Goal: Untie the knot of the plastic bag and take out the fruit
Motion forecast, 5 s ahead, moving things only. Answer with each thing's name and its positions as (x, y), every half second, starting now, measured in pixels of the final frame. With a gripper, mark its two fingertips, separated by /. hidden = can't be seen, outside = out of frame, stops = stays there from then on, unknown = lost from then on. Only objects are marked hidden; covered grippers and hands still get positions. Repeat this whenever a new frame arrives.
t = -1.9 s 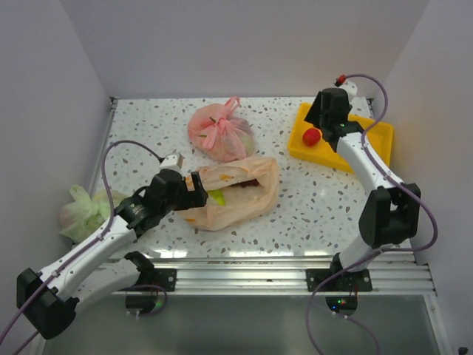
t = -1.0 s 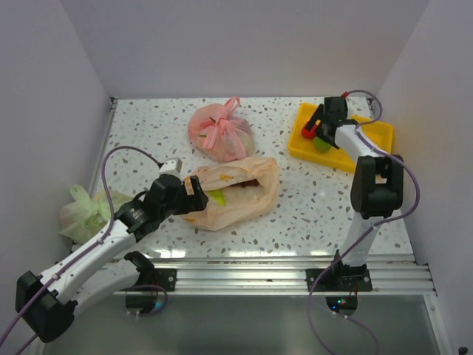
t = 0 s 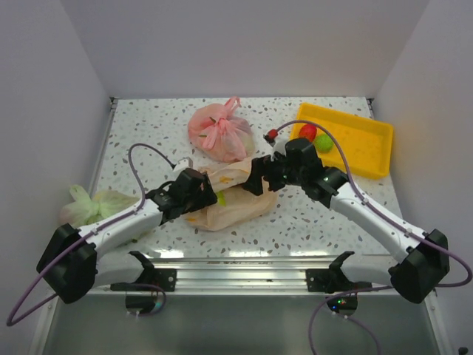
peach plastic bag: (231, 193) (235, 195) (236, 192) (233, 195) (233, 210) (231, 208) (230, 207) (230, 206) (233, 200) (235, 192) (232, 199)
green pear: (217, 196) (220, 200) (217, 199) (217, 202) (223, 208) (224, 209) (226, 209) (229, 207) (226, 179) (295, 130) hidden
red fruit with yellow tip: hidden hidden hidden hidden (211, 217) (211, 216) (211, 216) (211, 215) (217, 203) (223, 196) (222, 199)
bunch of dark red grapes: (244, 182) hidden hidden hidden hidden hidden hidden hidden (237, 188) stops
orange: hidden hidden hidden hidden hidden hidden (204, 205) (204, 204) (205, 191) (205, 183) (203, 189)
robot's left gripper: (196, 204)/(216, 197) (207, 210)/(213, 208) (208, 207)/(209, 207) (203, 212)/(203, 212) (200, 215)/(201, 215) (200, 214)/(201, 214) (200, 214)/(201, 214) (199, 213)/(200, 213) (202, 197)/(202, 197) (199, 183)/(199, 183) (197, 199)/(197, 199)
robot's right gripper: (244, 185)/(263, 177) (228, 208)/(244, 198) (218, 203)/(236, 195) (215, 200)/(233, 192) (225, 237)/(241, 223) (210, 212)/(229, 199) (214, 210)/(234, 199) (214, 206)/(230, 197) (215, 186)/(232, 173) (275, 123)/(296, 121) (331, 124)/(348, 131)

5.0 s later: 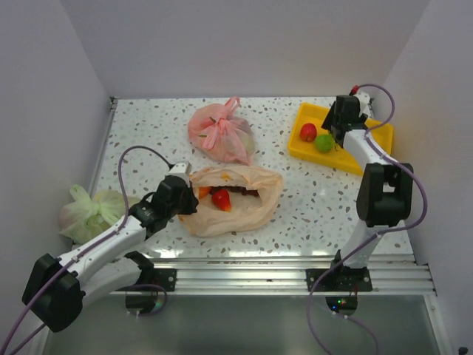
round green fruit: (324, 143) (310, 146) hidden (308, 146) stops
red fruit with yellow tip: (222, 200) (223, 200) (223, 200) (223, 201) (223, 202) (223, 202) (223, 202) hidden hidden (320, 141) (326, 143)
robot's right gripper: (331, 125)/(348, 132) (325, 120)/(348, 130) (260, 130)/(284, 129) (214, 202)/(231, 190) (213, 210)/(231, 200) (210, 202)/(230, 194) (213, 199)/(226, 193) (219, 184)/(233, 176) (279, 127)/(296, 127) (317, 129)/(331, 133) (307, 119)/(331, 126)

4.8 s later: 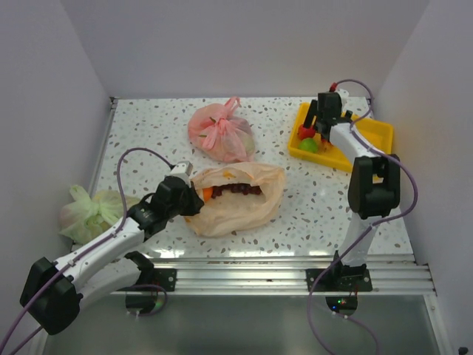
bunch of dark red grapes: (236, 189) (236, 189) (236, 189) (236, 189) (235, 188) (234, 188) (231, 192) (233, 198) (228, 187) (257, 143) (307, 124)
robot's right gripper: (312, 124)/(335, 131) (250, 132)/(275, 126) (223, 186)/(237, 168) (228, 198)/(236, 189) (230, 191)/(247, 175) (231, 190)/(244, 177) (234, 187)/(234, 186) (229, 192)/(229, 192) (222, 179)/(223, 178) (247, 133)/(247, 132) (325, 98)/(325, 98)

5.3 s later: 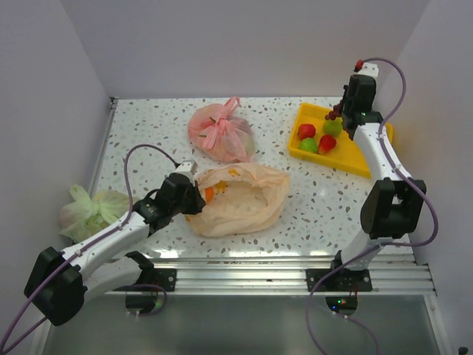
bunch of dark red grapes: (343, 115) (357, 142) (356, 146) (356, 146) (356, 146) (356, 146) (356, 146) (356, 146) (356, 146) (356, 146) hidden
orange: (204, 195) (204, 195) (207, 190) (221, 190) (231, 197) (231, 199) (231, 198) (231, 197) (259, 166) (300, 128) (327, 134)
robot's left gripper: (205, 202)/(205, 202) (205, 203)/(205, 203) (205, 201)/(205, 201) (215, 183)/(215, 183) (208, 212)/(208, 212) (208, 215)/(208, 215) (211, 209)/(211, 209) (207, 208)/(207, 208) (200, 199)/(200, 199) (195, 198)/(195, 198) (191, 199)/(191, 199)
robot's right gripper: (351, 106)/(352, 106) (362, 124)/(371, 127) (299, 106)/(322, 109) (235, 183)/(249, 174) (233, 206)/(248, 196) (231, 205)/(249, 191) (221, 201)/(237, 185) (222, 206)/(234, 191) (220, 186)/(232, 166) (294, 122)/(317, 120) (333, 136)/(353, 144)

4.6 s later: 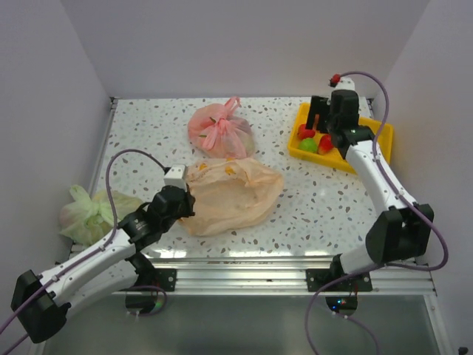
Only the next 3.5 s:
peach plastic bag: (232, 196) (231, 197) (232, 197) (243, 197) stops
orange: (320, 122) (329, 138) (337, 150) stops
robot's left gripper: (194, 198)/(194, 198) (191, 199)/(191, 199) (193, 196)/(193, 196) (206, 190)/(214, 191) (181, 177)/(206, 179) (110, 151)/(141, 143) (74, 146)/(108, 135) (78, 142)/(111, 130)
robot's right gripper: (310, 120)/(333, 122) (333, 136)/(355, 147) (338, 119)/(362, 132) (324, 135)/(349, 143) (340, 129)/(371, 133) (368, 141)/(404, 148) (392, 155)/(432, 165) (393, 156)/(433, 167)

